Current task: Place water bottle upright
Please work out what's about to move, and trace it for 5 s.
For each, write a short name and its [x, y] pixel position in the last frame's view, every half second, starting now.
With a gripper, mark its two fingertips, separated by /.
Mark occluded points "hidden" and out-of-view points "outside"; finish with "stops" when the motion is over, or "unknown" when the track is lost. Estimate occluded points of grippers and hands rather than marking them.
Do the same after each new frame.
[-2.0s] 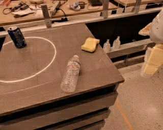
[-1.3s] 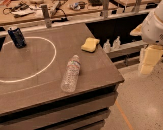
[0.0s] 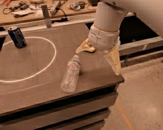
clear plastic water bottle: [71, 75] [71, 75] [71, 75] [71, 75] [71, 75] [71, 75] [71, 75] [68, 74] [63, 73] [52, 64] [48, 60]
robot gripper with yellow fingers: [76, 52]/[118, 74] [70, 53]/[112, 74] [57, 60]/[101, 76] [49, 66]/[93, 77] [46, 67]/[90, 75] [49, 69]/[88, 75] [60, 73]/[81, 77] [60, 74]/[77, 76] [54, 74]/[71, 76] [40, 67]/[60, 65] [34, 64]/[56, 60]

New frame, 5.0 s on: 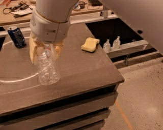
clear plastic water bottle: [48, 60] [48, 57] [50, 47] [58, 35] [65, 31] [66, 28] [64, 28] [57, 31] [48, 31] [47, 34] [49, 40]
robot gripper with yellow fingers: [34, 64]/[56, 60] [37, 61]/[57, 57] [43, 53]/[59, 48] [52, 43]/[64, 39] [60, 38]/[69, 34] [62, 37]/[69, 31] [60, 38]/[67, 31] [53, 40]/[58, 31] [46, 41]/[50, 31] [45, 45]/[49, 35] [46, 50]/[51, 39]

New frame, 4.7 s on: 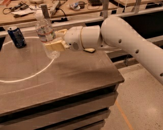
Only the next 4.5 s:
clear plastic water bottle: [47, 36] [50, 42] [52, 46] [53, 48] [54, 49] stops
robot gripper with yellow fingers: [44, 46]/[49, 36] [47, 51]/[51, 40] [49, 54]/[53, 44] [50, 57]/[55, 46] [51, 58]/[55, 47] [50, 58]/[56, 47] [50, 65]/[61, 43] [53, 73]/[71, 42] [61, 76]/[84, 45] [67, 79]/[92, 48]

